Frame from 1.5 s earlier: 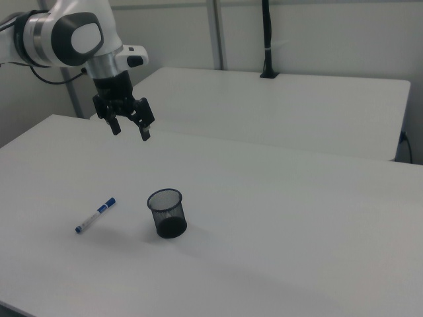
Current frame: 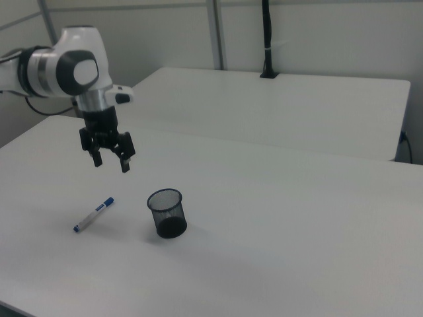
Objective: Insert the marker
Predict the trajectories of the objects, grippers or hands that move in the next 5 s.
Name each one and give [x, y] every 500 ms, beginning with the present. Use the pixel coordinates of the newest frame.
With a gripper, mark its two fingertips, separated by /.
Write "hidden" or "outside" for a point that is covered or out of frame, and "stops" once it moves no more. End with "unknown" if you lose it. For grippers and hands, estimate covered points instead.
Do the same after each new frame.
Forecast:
blue and white marker: [94, 215] [95, 215] [96, 216] [97, 216] [118, 189] [140, 165] [167, 177] [177, 185] [171, 191] [169, 205] [169, 207]
gripper: [126, 171]/[101, 166] [118, 195]/[99, 190] [114, 208]/[99, 203] [110, 209]/[106, 208] [124, 186]/[121, 185] [154, 154]/[151, 153] [188, 168]/[184, 167] [190, 171]/[187, 169] [184, 180]/[180, 178] [185, 173]/[168, 165] [157, 161]/[136, 155]

